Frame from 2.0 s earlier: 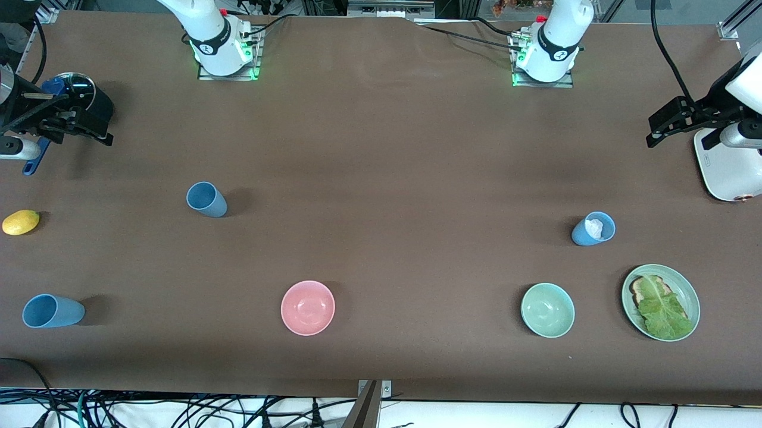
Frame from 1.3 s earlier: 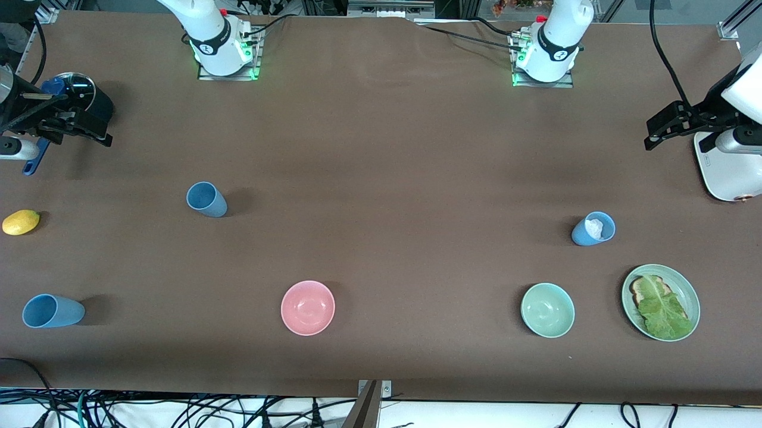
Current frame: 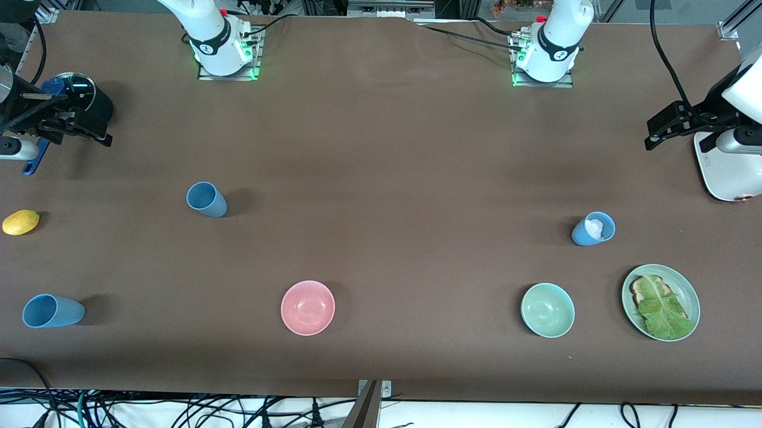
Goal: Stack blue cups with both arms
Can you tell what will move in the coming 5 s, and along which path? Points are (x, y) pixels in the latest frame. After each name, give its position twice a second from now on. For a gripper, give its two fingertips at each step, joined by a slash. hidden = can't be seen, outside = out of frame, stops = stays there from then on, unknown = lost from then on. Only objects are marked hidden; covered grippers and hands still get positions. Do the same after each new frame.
robot's left gripper: (648, 145)/(699, 148) (648, 145)/(699, 148) (647, 146)/(698, 148) (633, 196)/(680, 199) (641, 231)/(685, 235) (646, 251)/(688, 258) (620, 251)/(657, 258) (610, 241)/(645, 248) (607, 227)/(641, 235) (601, 222)/(634, 229) (594, 228)/(625, 233)

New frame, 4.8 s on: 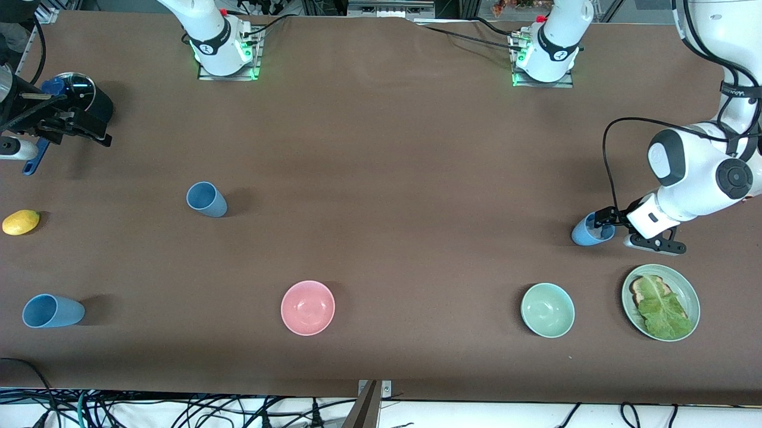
blue cup with white crumpled paper: (593, 228) (593, 228) (593, 230) (589, 235) (571, 234) (514, 221) (446, 192) (399, 184) (374, 189) (374, 198) (375, 200)
robot's left gripper: (597, 225)/(629, 231) (593, 229)/(622, 233) (602, 232)/(609, 232) (602, 238)/(603, 238) (586, 238)/(588, 238) (527, 221)/(529, 221) (455, 190)/(457, 189) (408, 172)/(410, 171) (384, 185)/(386, 185) (386, 195)/(387, 194) (379, 200)/(390, 195)
robot's right gripper: (63, 140)/(108, 143) (63, 140)/(108, 143) (63, 140)/(108, 143) (63, 140)/(108, 143) (62, 140)/(107, 143) (62, 140)/(107, 143) (62, 140)/(107, 143) (64, 141)/(109, 144) (124, 169)/(166, 164) (136, 202)/(173, 199) (158, 206)/(192, 203)

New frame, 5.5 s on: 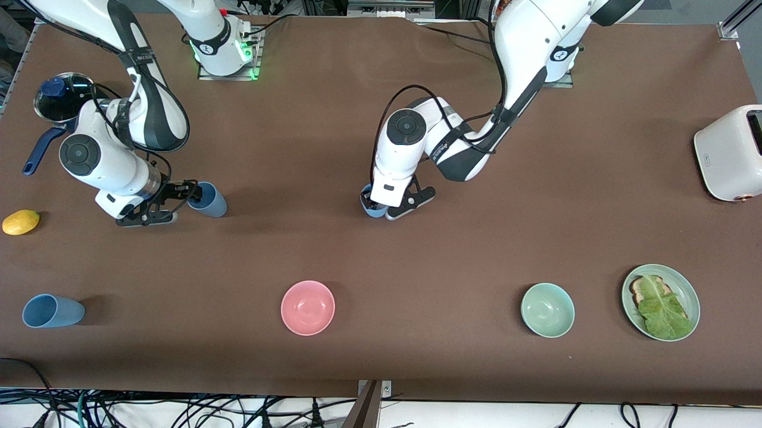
empty blue cup: (206, 199) (223, 199) (241, 199) (271, 199) (334, 194) (368, 183) (373, 183) (376, 184) (376, 188) stops
robot's left gripper: (373, 205)/(394, 194) (389, 204)/(418, 187) (424, 196)/(457, 179) (496, 187)/(538, 176) (584, 192)/(630, 191) (629, 189)/(676, 194) (654, 174)/(706, 181) (660, 162)/(713, 168) (653, 150)/(706, 156) (646, 154)/(697, 162) (637, 156)/(688, 160)
robot's right gripper: (163, 201)/(196, 199) (176, 199)/(192, 198) (197, 201)/(199, 201) (259, 194)/(261, 194) (316, 189)/(318, 190) (347, 179)/(349, 179) (352, 178)/(354, 178) (358, 179)/(360, 179) (358, 182)/(359, 183) (357, 186)/(365, 187) (339, 186)/(372, 192)

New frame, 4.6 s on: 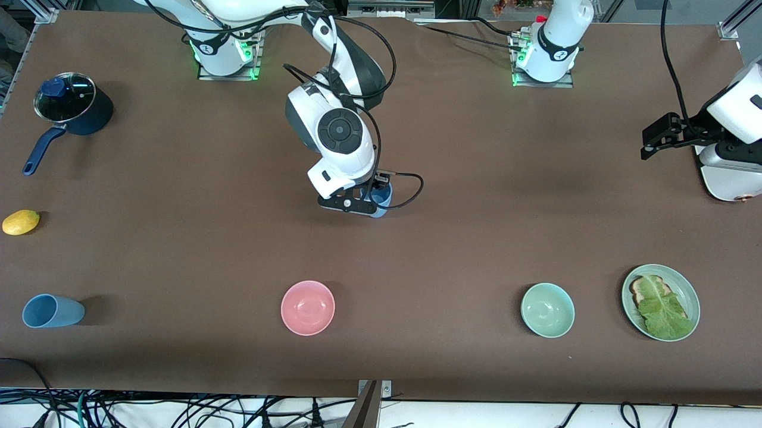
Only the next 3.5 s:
robot's left gripper: (644, 155)/(695, 161) (638, 156)/(688, 160) (639, 155)/(690, 159) (641, 156)/(692, 159) (642, 156)/(693, 159) (643, 156)/(694, 158) (658, 157)/(709, 158) (667, 157)/(718, 157)
robot's right gripper: (354, 186)/(369, 188) (328, 186)/(364, 192) (254, 190)/(295, 192) (192, 196)/(230, 203) (90, 174)/(133, 176) (68, 132)/(113, 135) (71, 137)/(116, 140) (71, 137)/(117, 140)

